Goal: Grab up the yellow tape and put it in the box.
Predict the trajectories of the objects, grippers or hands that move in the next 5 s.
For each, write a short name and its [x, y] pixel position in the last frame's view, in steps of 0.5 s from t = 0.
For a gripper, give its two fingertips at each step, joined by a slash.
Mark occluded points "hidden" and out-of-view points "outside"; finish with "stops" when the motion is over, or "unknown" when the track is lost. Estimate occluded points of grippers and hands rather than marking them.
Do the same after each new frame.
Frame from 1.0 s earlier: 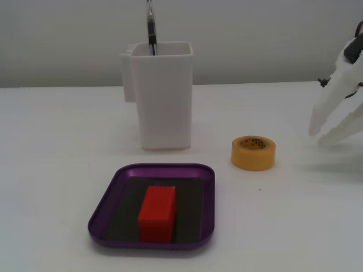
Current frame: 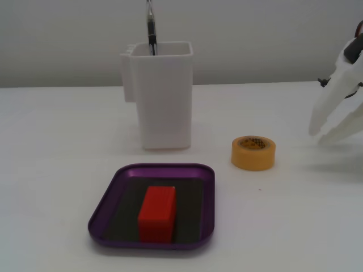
yellow tape roll: [254, 153] [254, 153] [254, 153] [254, 153] [254, 153] [254, 153] [254, 153] [253, 153] [257, 152] [274, 144] [281, 127]
white robot gripper: [312, 134]/[319, 143] [312, 134]/[319, 143] [311, 134]/[319, 143] [307, 106]/[314, 116] [299, 59]/[305, 71] [242, 75]/[286, 90] [234, 113]/[291, 121] [245, 146]/[300, 150] [255, 158]/[303, 163] [280, 149]/[298, 155] [287, 134]/[304, 143]

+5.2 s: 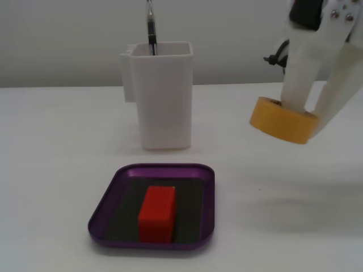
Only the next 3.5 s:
yellow tape roll: [284, 120] [224, 130] [183, 162] [167, 178] [163, 183] stops
white robot gripper: [290, 128]/[307, 139] [229, 138]/[247, 147] [190, 168]/[208, 175] [162, 177]/[201, 184] [163, 85]/[228, 96] [232, 54]/[295, 73] [278, 88]/[328, 115] [286, 112]/[327, 145]

